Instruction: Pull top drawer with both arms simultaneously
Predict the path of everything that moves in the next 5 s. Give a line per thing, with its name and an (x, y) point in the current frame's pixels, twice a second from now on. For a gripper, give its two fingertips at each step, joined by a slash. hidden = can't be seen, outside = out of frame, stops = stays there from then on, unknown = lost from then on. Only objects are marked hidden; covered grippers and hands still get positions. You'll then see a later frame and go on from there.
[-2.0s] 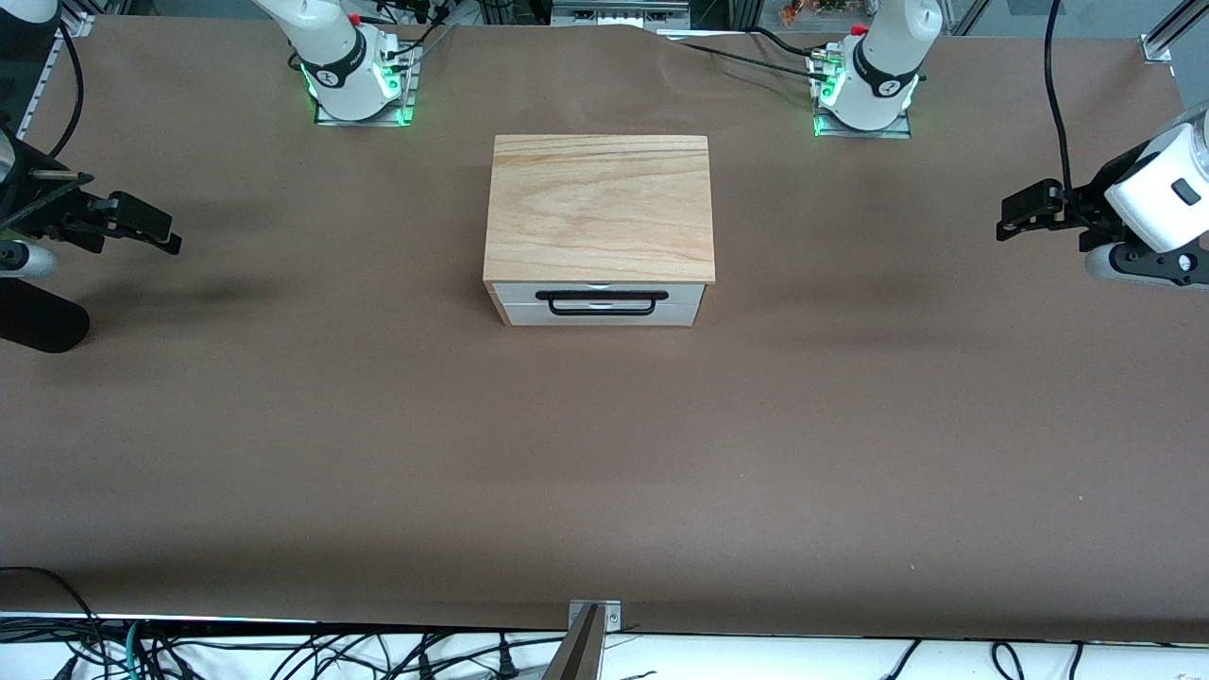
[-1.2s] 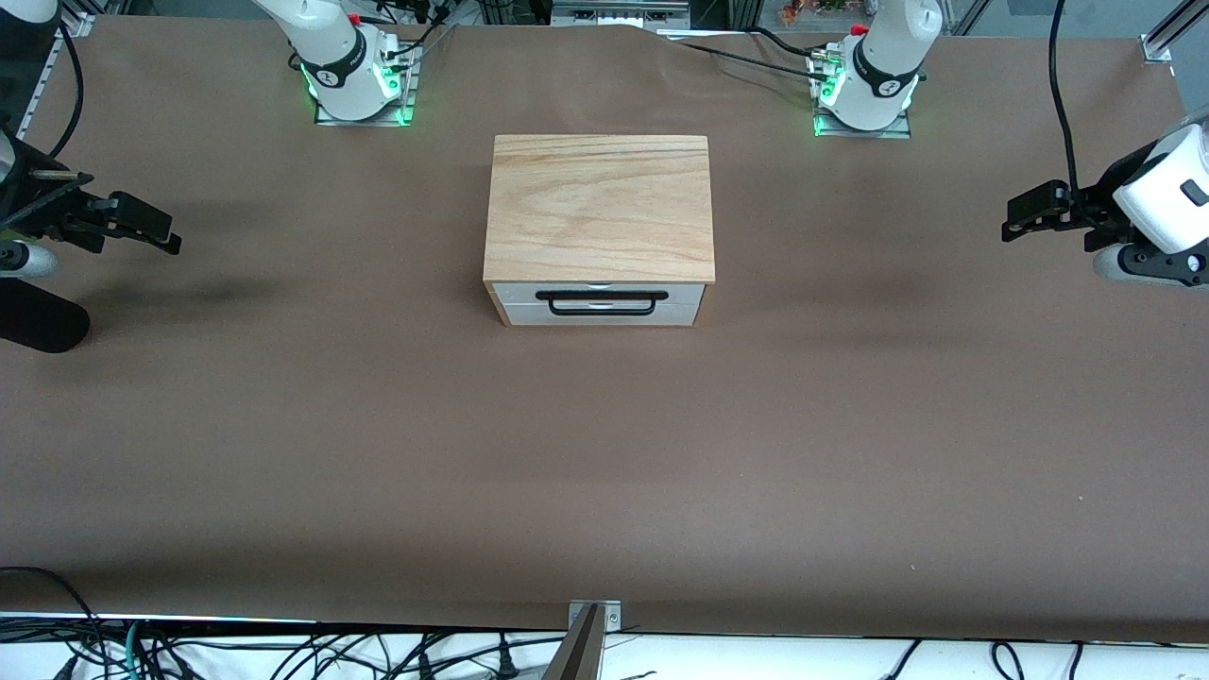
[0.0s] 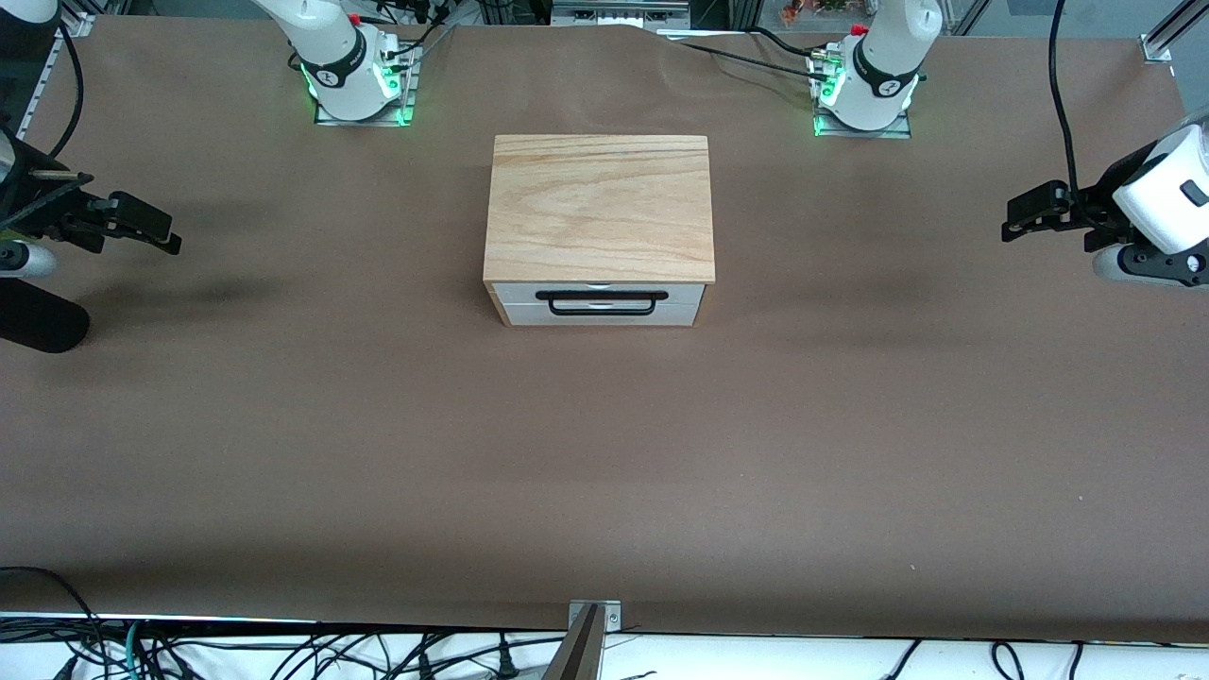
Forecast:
robot's left gripper: (1006, 232)/(1082, 242) (1006, 232)/(1082, 242) (1002, 234)/(1077, 244) (955, 252)/(1023, 265) (826, 290)/(874, 304) (738, 313)/(764, 332) (715, 325)/(721, 344) (669, 308)/(673, 325) (641, 299)/(647, 316) (635, 302)/(638, 311) (632, 303)/(633, 307)
robot's right gripper: (105, 246)/(174, 248) (105, 246)/(174, 248) (108, 249)/(177, 250) (161, 276)/(222, 276) (288, 319)/(330, 316) (447, 329)/(477, 327) (514, 324)/(527, 310) (551, 310)/(556, 299) stops

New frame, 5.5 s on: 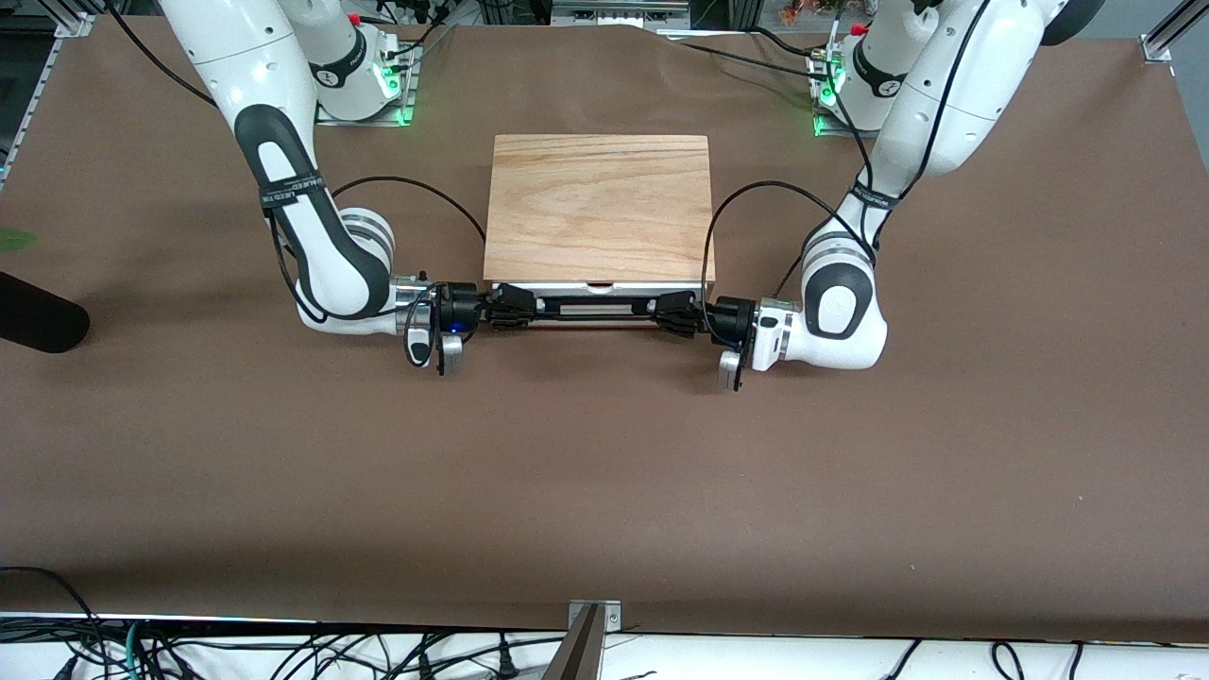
wooden drawer with white front and black handle: (599, 232) (599, 252) (599, 281) (599, 308) (599, 321) stops
robot's left gripper: (632, 306)/(633, 310) (633, 326)/(634, 330) (634, 357)/(635, 360) (635, 384)/(637, 386) (632, 399)/(633, 401) (631, 401)/(633, 403) (633, 399)/(638, 406) (638, 396)/(647, 410) (661, 400)/(672, 418) (751, 388)/(765, 415) (844, 373)/(879, 413)
robot's right gripper: (557, 312)/(559, 308) (558, 333)/(560, 329) (558, 363)/(559, 360) (558, 391)/(559, 388) (554, 404)/(555, 401) (551, 410)/(552, 406) (537, 425)/(541, 411) (522, 427)/(532, 406) (455, 440)/(480, 408) (305, 426)/(348, 385) (191, 340)/(248, 306)

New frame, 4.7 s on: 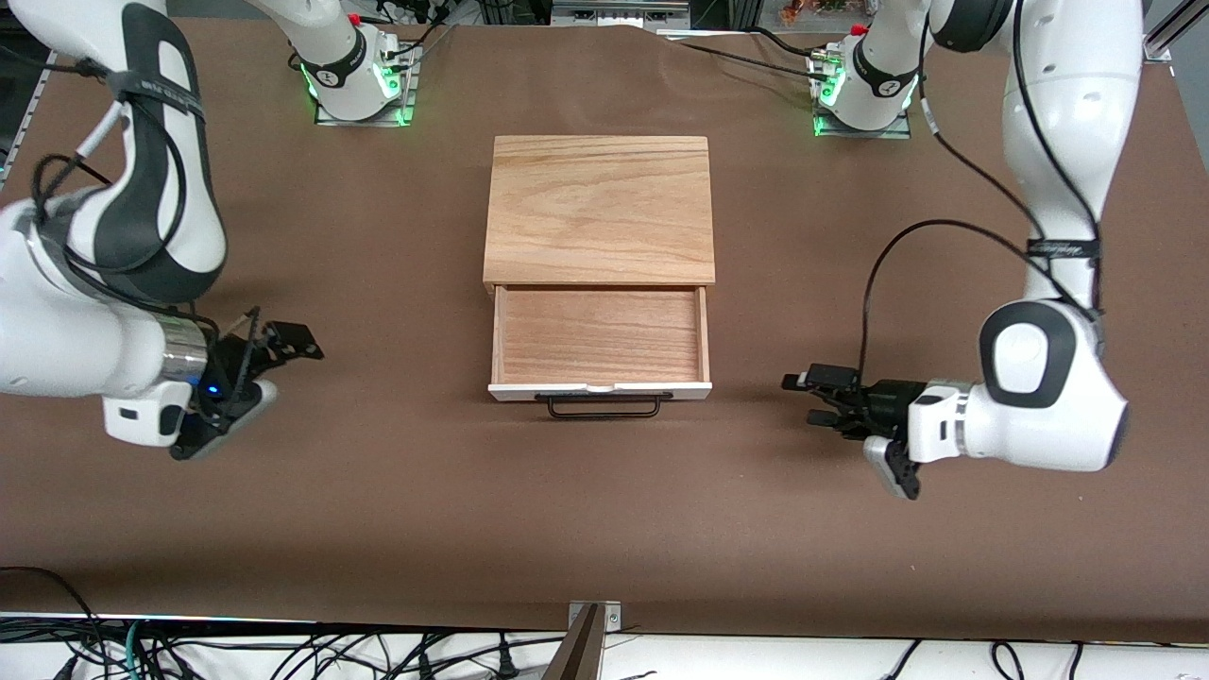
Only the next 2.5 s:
robot's left gripper: (783, 382)/(805, 414) (871, 368)/(911, 412) (952, 354)/(1009, 403) (1025, 306)/(1100, 353) (1032, 240)/(1112, 262) (1026, 217)/(1104, 223)
robot's right gripper: (269, 392)/(317, 355) (147, 325)/(212, 291) (141, 277)/(212, 258) (72, 260)/(144, 256) (92, 247)/(164, 246) (93, 253)/(165, 253)

